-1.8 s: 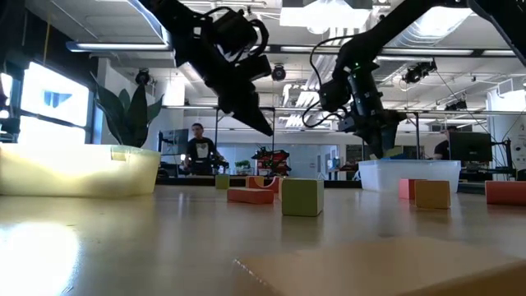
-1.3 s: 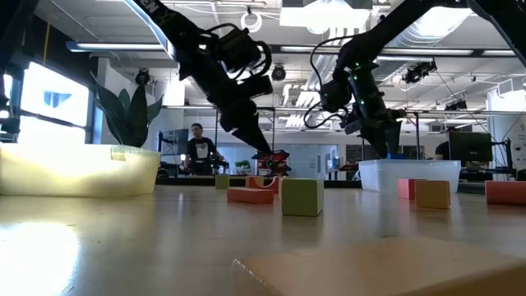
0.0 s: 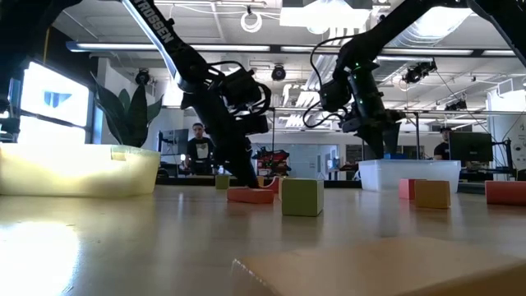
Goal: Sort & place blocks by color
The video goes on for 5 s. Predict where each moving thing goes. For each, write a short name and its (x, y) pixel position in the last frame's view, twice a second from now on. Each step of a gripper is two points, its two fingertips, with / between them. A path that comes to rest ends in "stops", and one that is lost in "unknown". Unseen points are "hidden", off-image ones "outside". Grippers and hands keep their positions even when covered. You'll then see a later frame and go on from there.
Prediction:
red arch block: (265, 185) (261, 184) (241, 151) (193, 131) (133, 132) hidden hidden hidden hidden hidden hidden
orange rectangular block: (293, 189) (293, 189) (293, 189) (293, 189) (293, 189) (293, 189) (293, 189) (293, 189) (295, 187) (292, 168) (254, 106)
robot's left gripper: (256, 181)/(256, 185) (256, 182)/(255, 184) (238, 146)/(238, 147) (179, 111)/(177, 110) (126, 106)/(122, 104) (87, 134)/(75, 132) (86, 135)/(74, 133) (103, 122)/(94, 119) (116, 112)/(108, 110) (124, 112)/(117, 110) (174, 105)/(166, 104)
robot's right gripper: (384, 158)/(394, 155) (381, 158)/(392, 156) (380, 148)/(392, 147) (346, 130)/(362, 134) (308, 118)/(327, 125) (286, 108)/(309, 118) (282, 125)/(309, 134) (277, 169)/(306, 176) (288, 202)/(312, 205) (285, 179)/(296, 180) (252, 111)/(260, 113)

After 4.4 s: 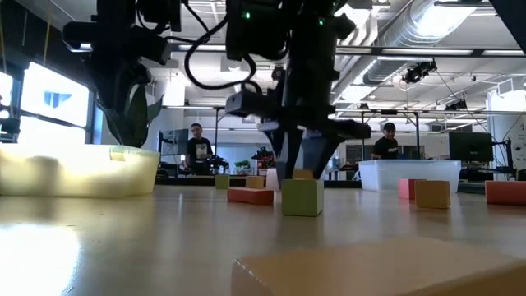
orange rectangular block: (301, 181) (256, 118) (247, 58) (255, 46) (251, 45) (246, 46) (226, 46) (123, 44) (21, 42) hidden hidden
robot's left gripper: (122, 113)/(114, 110) (164, 107)/(156, 106) (201, 92)/(194, 91) (226, 73)/(222, 67) (242, 53)/(238, 45) (245, 51)/(244, 45) (245, 47)/(244, 44) (203, 76)/(199, 72) (44, 59)/(25, 47) outside outside
robot's right gripper: (289, 190)/(300, 191) (259, 126)/(267, 128) (252, 65)/(258, 68) (263, 50)/(266, 53) (268, 55)/(269, 59) (255, 53)/(256, 57) (256, 53)/(258, 58) (257, 55)/(260, 62) (261, 64)/(264, 69) (265, 71)/(269, 75) (272, 75)/(276, 79)

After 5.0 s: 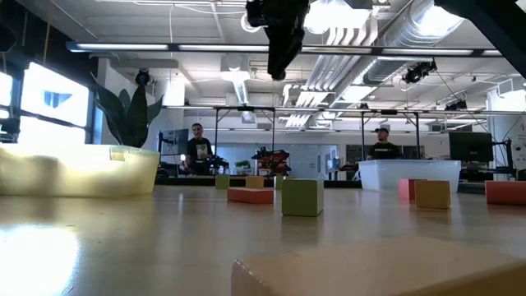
green rectangular block: (285, 183) (285, 183) (285, 183) (285, 183) (285, 183) (285, 183) (286, 183) (293, 177) (317, 140) (368, 125) hidden
robot's left gripper: outside outside outside (45, 70)/(21, 44) (156, 79)/(162, 76) (186, 60)/(198, 56) (191, 53)/(201, 51) (193, 52)/(202, 52) (195, 50)/(204, 50) stops
robot's right gripper: (272, 75)/(276, 79) (277, 78)/(281, 81) (280, 87)/(285, 91) (282, 121)/(291, 125) (283, 154)/(295, 157) (281, 169)/(294, 172) (283, 186)/(293, 187) (292, 184)/(293, 184) (314, 144)/(314, 144) (375, 122)/(375, 122) (406, 144)/(408, 143)

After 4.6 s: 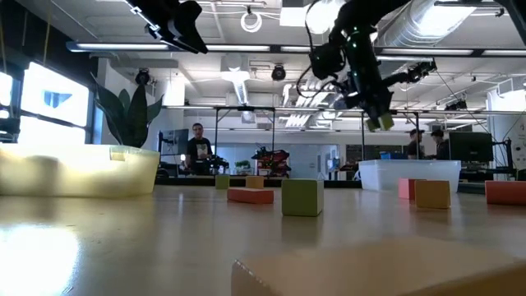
flat red block: (251, 196) (251, 196) (251, 196) (251, 196) (251, 196) (251, 196) (251, 196) (251, 196) (251, 196) (249, 196) (208, 146)
robot's left gripper: (197, 48)/(205, 49) (198, 49)/(206, 50) (220, 67)/(224, 66) (230, 73)/(234, 71) (248, 50)/(245, 49) (266, 107)/(255, 111) (267, 138)/(250, 138) (263, 173)/(239, 177) (259, 196)/(237, 203) (251, 198)/(243, 199) (220, 147)/(214, 146)
robot's right gripper: (382, 126)/(382, 126) (404, 145)/(407, 143) (403, 143)/(409, 139) (376, 120)/(381, 117) (351, 89)/(357, 88) (347, 83)/(354, 83) (347, 83)/(354, 83) (346, 82)/(352, 83) (342, 80)/(348, 81) stops

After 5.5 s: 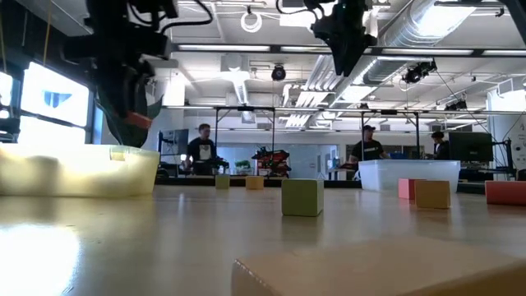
flat red block: (131, 118) (93, 133) (85, 189) stops
thick green block: (302, 197) (302, 197) (302, 197) (302, 197) (302, 197) (302, 197) (307, 197) (310, 197) (308, 165) (290, 124) (306, 101)
robot's left gripper: (132, 117)/(128, 117) (97, 134)/(91, 134) (102, 133)/(92, 134) (108, 133)/(97, 134) (112, 132)/(101, 133) (117, 131)/(107, 132) (117, 131)/(106, 131) (123, 130)/(113, 129) (149, 121)/(142, 120) (183, 101)/(180, 99) (210, 77)/(212, 75)
robot's right gripper: (340, 76)/(345, 77) (329, 61)/(336, 64) (327, 32)/(335, 38) (318, 14)/(337, 23) (291, 55)/(322, 63) (284, 118)/(321, 121) (288, 181)/(326, 181) (300, 199)/(319, 198) (308, 163)/(321, 159) (288, 127)/(295, 123) (305, 102)/(309, 98)

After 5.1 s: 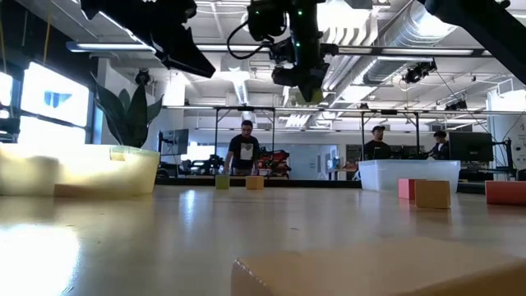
thick green block: (309, 96) (352, 114) (381, 138) (394, 156) hidden hidden hidden hidden hidden hidden hidden
robot's left gripper: (212, 74)/(215, 72) (209, 77)/(213, 76) (216, 73)/(222, 72) (229, 95)/(236, 96) (230, 90)/(236, 91) (238, 92)/(244, 91) (258, 118)/(267, 116) (256, 153)/(267, 151) (250, 169)/(262, 168) (244, 176)/(256, 176) (244, 179)/(253, 180)
robot's right gripper: (310, 100)/(314, 96) (358, 117)/(361, 113) (379, 147)/(385, 144) (390, 162)/(399, 158) (382, 157)/(392, 153) (363, 132)/(372, 130) stops

